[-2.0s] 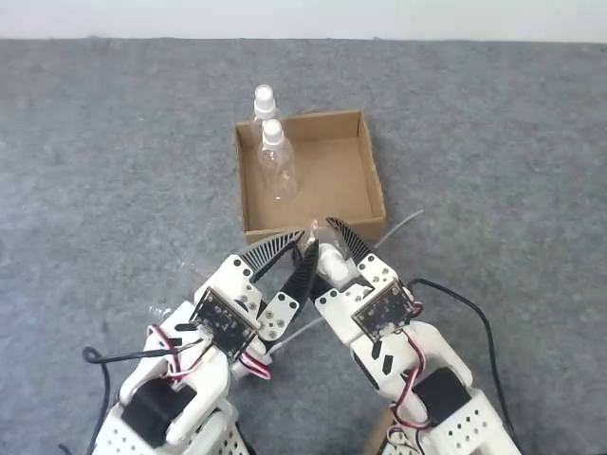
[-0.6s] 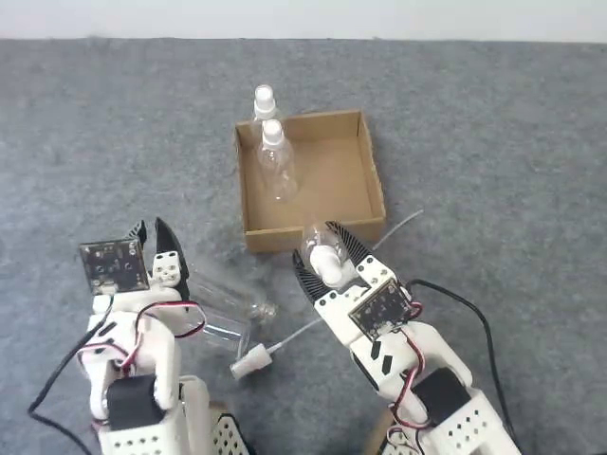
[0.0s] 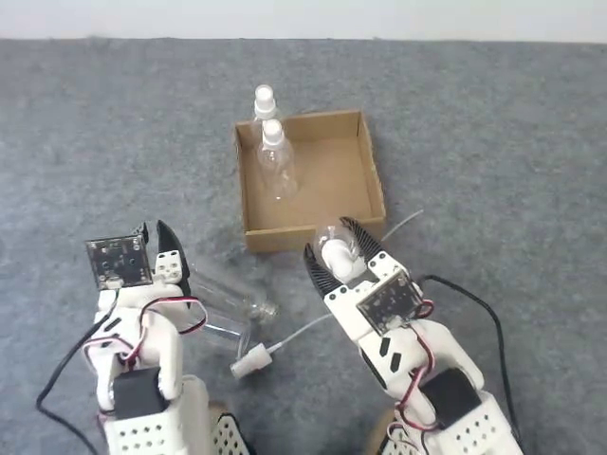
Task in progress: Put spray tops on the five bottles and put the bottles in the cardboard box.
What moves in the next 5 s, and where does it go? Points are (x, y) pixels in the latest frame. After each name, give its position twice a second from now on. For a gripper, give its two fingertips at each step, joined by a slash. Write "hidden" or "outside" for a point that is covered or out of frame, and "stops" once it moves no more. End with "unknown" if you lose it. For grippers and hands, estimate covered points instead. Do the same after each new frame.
clear bottle with white spray top: (336, 249) (340, 235) (304, 215) (287, 207) (270, 199) (263, 199) (265, 199) (268, 198) (272, 197) stops
left gripper: (145, 222)/(159, 220) (143, 221)/(157, 218) (143, 219)/(157, 216) (138, 220)/(153, 217) (134, 221)/(148, 218) stops
right gripper: (307, 243)/(340, 217) (307, 228)/(345, 198) (273, 214)/(307, 182) (256, 204)/(291, 176) (239, 194)/(275, 169) (234, 195)/(269, 172) (237, 197)/(273, 176) (241, 198)/(278, 179) (246, 199)/(282, 181) (249, 201)/(286, 183) (249, 202)/(293, 180)

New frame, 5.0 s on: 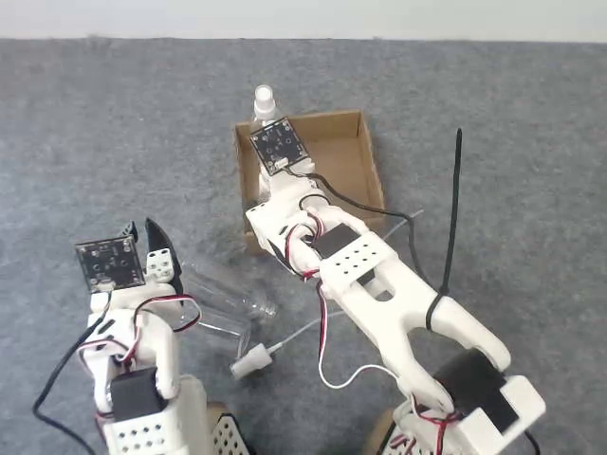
left gripper: (133, 221)/(147, 218) (134, 222)/(149, 220) (135, 223)/(149, 220) (134, 223)/(148, 220) (103, 227)/(117, 222) (85, 230)/(99, 225) (91, 227)/(104, 222) (91, 227)/(105, 222) (91, 227)/(105, 222) (91, 227)/(105, 222) (80, 229)/(94, 222)
right gripper: (249, 202)/(293, 180) (253, 205)/(298, 184) (260, 208)/(306, 186) (275, 219)/(319, 197) (271, 254)/(313, 229) (239, 300)/(268, 264) (228, 303)/(256, 269) (227, 308)/(252, 274) (226, 313)/(248, 279) (226, 318)/(245, 284) (234, 315)/(252, 283)

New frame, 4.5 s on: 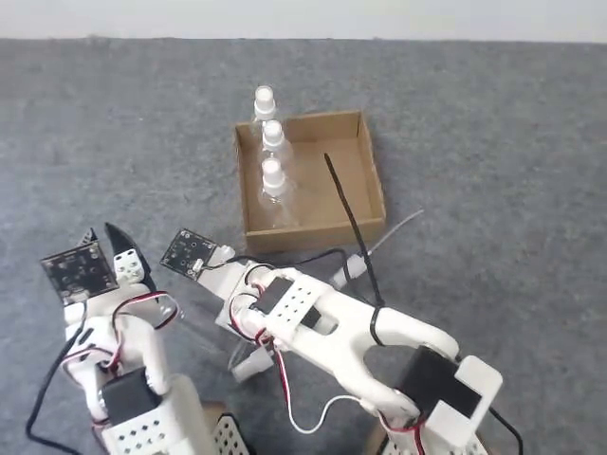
clear open bottle: (225, 300) (231, 295) (237, 291) (272, 277) (312, 267) (363, 264) (413, 261) (447, 264) (458, 268) (460, 275) (460, 287)
left gripper: (91, 227)/(105, 222) (80, 229)/(94, 222) (69, 230)/(83, 223) (76, 240)/(89, 233) (80, 246)/(92, 239) (80, 246)/(92, 239) (80, 246)/(92, 239) (83, 249)/(95, 241) (83, 249)/(96, 242) (81, 251)/(93, 243) (72, 256)/(83, 247)
right gripper: (226, 318)/(245, 284) (234, 315)/(252, 283) (243, 311)/(260, 282) (274, 296)/(294, 268) (311, 285)/(334, 259) (357, 281)/(384, 258) (403, 277)/(435, 258) (430, 269)/(464, 269) (440, 265)/(472, 280) (444, 267)/(473, 289) (447, 272)/(471, 301)

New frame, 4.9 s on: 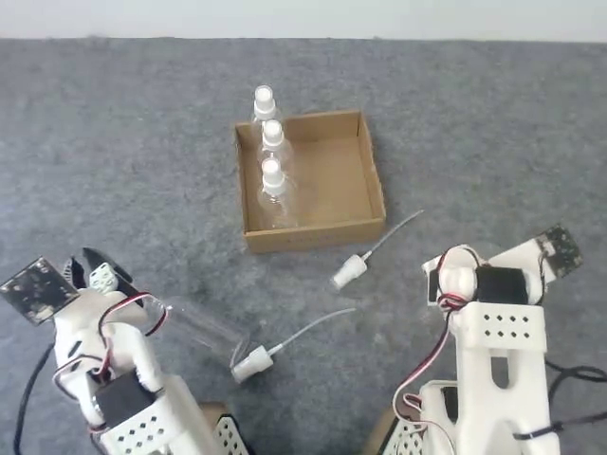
clear open bottle: (460, 285) (458, 292) (457, 299) (454, 306) stops
right gripper: (447, 271)/(471, 300) (446, 276)/(470, 306) (446, 281)/(469, 312) (445, 280)/(472, 321) (442, 279)/(480, 314) (444, 278)/(488, 304) (466, 264)/(507, 296) (475, 262)/(519, 284) (475, 269)/(526, 270) (477, 284)/(523, 259) (477, 305)/(503, 263)

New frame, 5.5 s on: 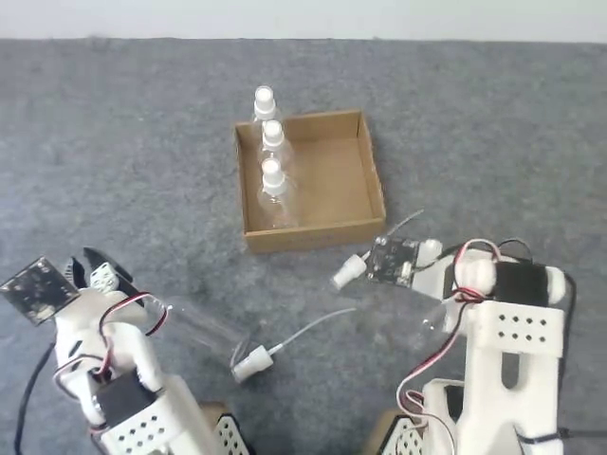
clear open bottle: (451, 310) (451, 310) (451, 310) (450, 311) (437, 312) (434, 313) (433, 314) (430, 316) (424, 320) (421, 316) (422, 300)
right gripper: (457, 318)/(468, 270) (446, 330)/(448, 283) (442, 333)/(444, 288) (435, 332)/(448, 291) (423, 327)/(443, 296) (422, 330)/(439, 298) (422, 330)/(438, 299) (421, 333)/(435, 301) (416, 337)/(428, 305) (413, 333)/(427, 302) (411, 318)/(431, 288)

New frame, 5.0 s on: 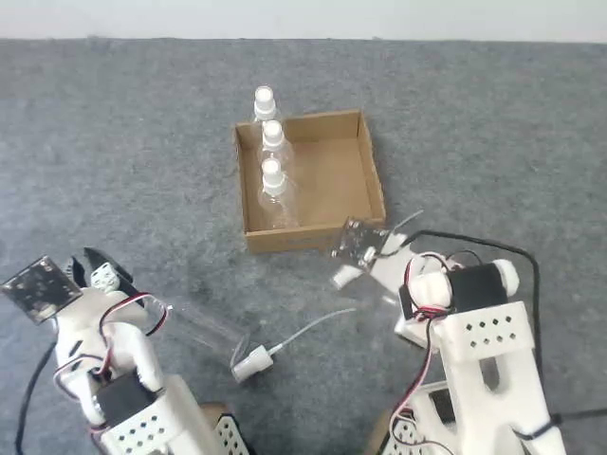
clear open bottle: (422, 300) (426, 265) (419, 268) (406, 261) (419, 251) (450, 241) (477, 236) (492, 237) (508, 239) stops
left gripper: (72, 256)/(83, 247) (74, 257)/(85, 248) (74, 257)/(85, 248) (74, 257)/(85, 248) (89, 254)/(101, 247) (121, 248)/(135, 245) (187, 244)/(203, 243) (260, 252)/(278, 260) (298, 260)/(318, 275) (323, 257)/(344, 276) (336, 254)/(355, 274)
right gripper: (411, 318)/(431, 288) (404, 283)/(435, 260) (380, 264)/(417, 238) (370, 259)/(406, 234) (389, 246)/(427, 229) (425, 228)/(468, 225) (451, 220)/(498, 224) (469, 220)/(514, 231) (487, 219)/(533, 236) stops

